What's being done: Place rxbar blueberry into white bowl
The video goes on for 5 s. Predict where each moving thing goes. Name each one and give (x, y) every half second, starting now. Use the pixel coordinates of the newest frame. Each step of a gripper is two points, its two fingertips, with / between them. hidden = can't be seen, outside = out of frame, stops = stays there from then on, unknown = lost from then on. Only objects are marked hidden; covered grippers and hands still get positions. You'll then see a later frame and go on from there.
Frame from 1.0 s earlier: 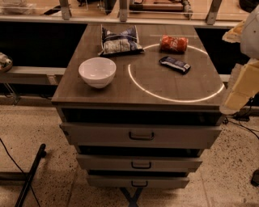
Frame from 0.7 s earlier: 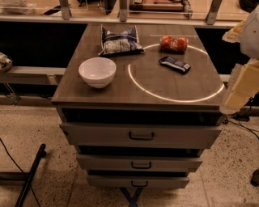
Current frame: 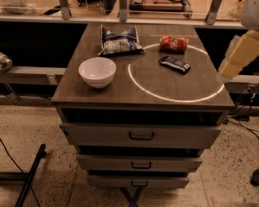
dark blue rxbar snack bar: (175, 65) (175, 65) (175, 65) (175, 65) (175, 65) (175, 65) (174, 65) (172, 66) (168, 70) (167, 71) (168, 68)
robot gripper: (221, 79)/(229, 15) (220, 72)/(231, 8) (207, 75)/(217, 20) (188, 84)/(196, 41) (176, 85)/(186, 50) (169, 84)/(182, 53) (166, 83)/(179, 56) (164, 82)/(176, 61) (166, 77)/(171, 67) (167, 74)/(171, 67) (168, 72)/(172, 65)

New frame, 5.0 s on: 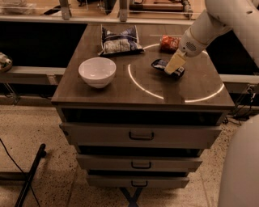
dark blue rxbar snack bar: (168, 68) (164, 61) (160, 55) (143, 55) (127, 56) (114, 56) (109, 57) (106, 61) (106, 70) stops
robot gripper: (168, 72)/(172, 65) (164, 66)/(168, 58) (160, 59)/(164, 51) (144, 60)/(148, 52) (128, 61)/(131, 52) (116, 61)/(119, 53) (111, 62)/(114, 53) (107, 64)/(111, 53) (106, 67)/(111, 51) (110, 75)/(117, 40) (121, 78)/(127, 37)

